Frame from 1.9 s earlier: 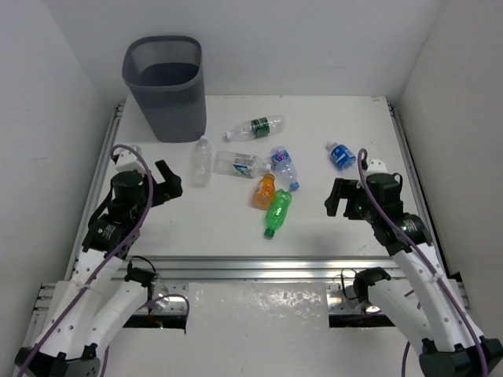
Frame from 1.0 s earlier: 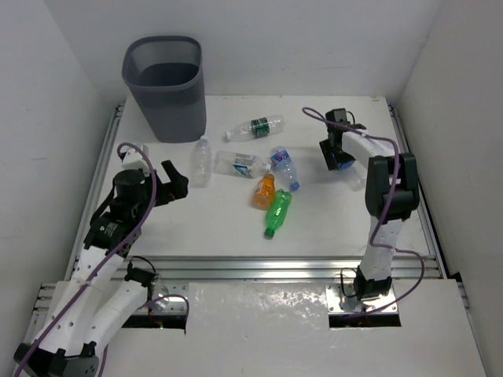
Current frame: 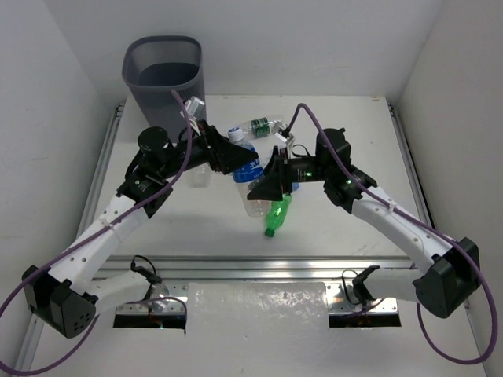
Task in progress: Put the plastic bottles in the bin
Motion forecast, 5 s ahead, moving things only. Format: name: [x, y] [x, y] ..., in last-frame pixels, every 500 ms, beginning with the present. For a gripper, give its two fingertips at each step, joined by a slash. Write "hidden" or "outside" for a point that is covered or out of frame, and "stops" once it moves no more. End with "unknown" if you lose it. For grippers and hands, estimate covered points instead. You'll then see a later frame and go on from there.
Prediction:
bottle with blue label and white cap: [249, 173] [235, 148] [197, 110] [175, 87] [180, 98] stops
bottle with blue-pink label and blue cap: [284, 168] [284, 168] [284, 168] [286, 168] [294, 169] [265, 153] [203, 76] [173, 72] [168, 89] stops
green bottle: [277, 212] [277, 212] [277, 212] [277, 212] [277, 212] [277, 212] [277, 212] [277, 212] [277, 212] [278, 209] [279, 201]
left gripper: [244, 152]/[257, 156] [224, 112]/[242, 123] [173, 52]/[196, 76] [130, 25]/[163, 57] [177, 110]/[211, 123] [251, 132]/[265, 139] [178, 48]/[196, 58] [146, 20]/[169, 41] [103, 63]/[144, 67] [139, 112]/[181, 118] [234, 147]/[264, 175]
right gripper: [248, 197]/[257, 184] [256, 190]/[278, 162] [272, 181]/[292, 168] [285, 170]/[300, 168] [292, 170]/[303, 169] [274, 170]/[294, 173] [287, 175]/[312, 182] [283, 185]/[309, 191] [273, 205]/[292, 207] [271, 217]/[285, 213] [271, 214]/[284, 203]

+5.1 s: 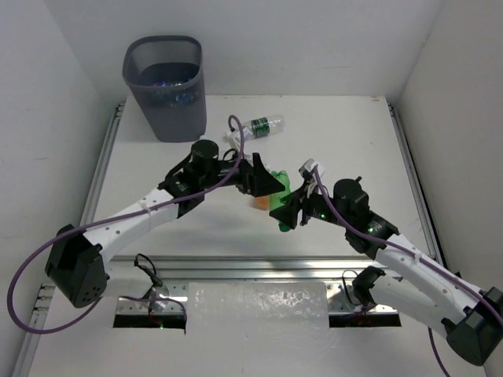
green bottle: [280, 200] [227, 127] [169, 46] hidden hidden hidden hidden hidden hidden hidden hidden
orange bottle: [264, 192] [265, 192] [266, 192] [266, 192] [269, 192] [275, 195] [252, 159] [198, 87] [163, 95] [161, 91] [161, 91]
clear bottle with white-blue label: [240, 165] [240, 165] [240, 165] [240, 165] [240, 165] [240, 165] [240, 165] [240, 165] [240, 165] [246, 165] [260, 166]
left gripper: [256, 155]/[284, 188] [217, 88]/[240, 114] [166, 12]/[186, 30] [145, 16]/[171, 49] [167, 102]/[193, 121] [235, 151]/[258, 175] [241, 134]/[261, 154] [182, 48]/[204, 68] [134, 38]/[163, 62] [134, 81]/[173, 98] [187, 135]/[223, 157]
right gripper: [270, 214]/[284, 200] [280, 211]/[297, 203] [292, 206]/[310, 205] [268, 195]/[287, 195] [262, 197]/[276, 196] [269, 207]/[286, 204] [271, 200]/[290, 193] [285, 184]/[308, 193] [268, 177]/[284, 173] [256, 175]/[270, 166] [262, 187]/[278, 177]

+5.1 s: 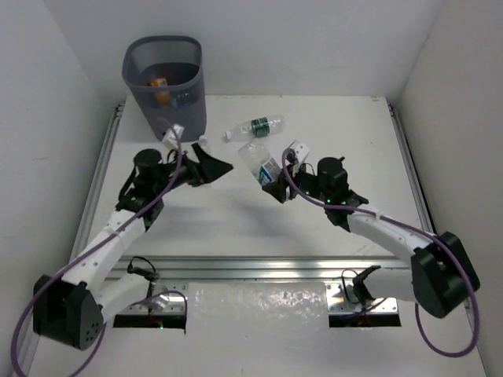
clear bottle with white-blue label: [262, 166] [257, 163] [159, 41] [183, 88] [179, 97] stops
clear unlabelled bottle: [202, 162] [202, 162] [202, 162] [202, 162] [207, 164] [230, 174] [244, 166] [237, 131] [191, 88] [173, 82] [171, 84]
clear bottle with dark green label: [256, 128] [256, 128] [256, 128] [256, 128] [256, 128] [256, 128] [256, 128] [256, 128] [256, 128] [255, 130] [245, 127]
left gripper: [196, 145]/[232, 167] [243, 138]/[267, 152] [140, 11]/[156, 22] [145, 24]/[170, 53] outside [157, 127]/[188, 146] [216, 143]/[248, 167] [220, 107]/[244, 122] [168, 49]/[191, 74] [131, 51]/[162, 70] [139, 84]/[172, 96]
right gripper: [263, 188]/[280, 179] [249, 192]/[277, 167] [287, 196]/[306, 199] [252, 185]/[272, 186] [203, 159]/[220, 157] [230, 187]/[243, 183] [242, 188]/[259, 176] [253, 184]/[275, 168] [267, 178]/[286, 173] [263, 157]/[277, 137] [257, 147]/[267, 109]

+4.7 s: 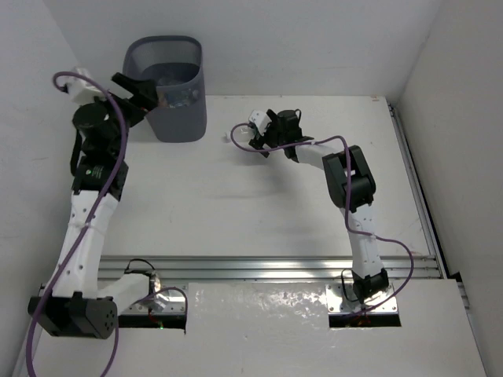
clear bottle with dark green label: [254, 131] [237, 122] [228, 120] [227, 121] [232, 118] [239, 121] [247, 129] [249, 142] [252, 153] [254, 163] [280, 171]
left gripper: [115, 76]/[152, 84] [162, 91]/[191, 108] [177, 96]/[205, 115] [176, 97]/[205, 115] [175, 98]/[204, 116] [176, 99]/[205, 117] [176, 100]/[205, 118] [177, 102]/[207, 121] [176, 104]/[206, 123] [174, 107]/[205, 126] [234, 137]/[257, 167]
right gripper: [259, 151]/[270, 112] [255, 143]/[264, 106] [256, 131]/[269, 117] [233, 131]/[249, 128] [225, 138]/[239, 137] [234, 139]/[248, 140] [248, 135]/[262, 140] [255, 131]/[275, 146] [255, 135]/[279, 161] [264, 150]/[274, 168] [281, 159]/[290, 174]

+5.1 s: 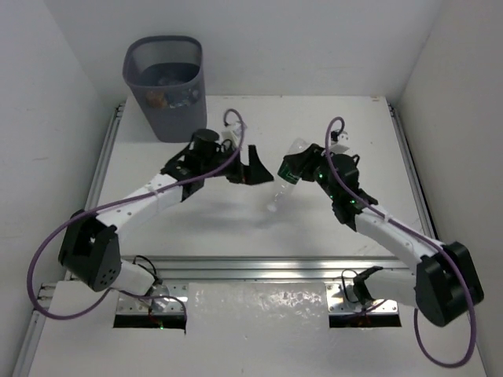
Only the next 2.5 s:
clear bottle with dark green label: [288, 173] [292, 152] [178, 41] [161, 75] [159, 80] [159, 80]
left gripper: [252, 146]/[273, 179] [280, 165]/[296, 190] [184, 49]/[202, 77] [164, 34]/[183, 64] [133, 86]/[162, 106] [151, 134]/[176, 152]
right gripper: [285, 160]/[296, 176] [284, 158]/[302, 172] [324, 171]/[340, 184] [315, 178]/[331, 188] [326, 189]/[342, 195] [332, 204]/[348, 208]

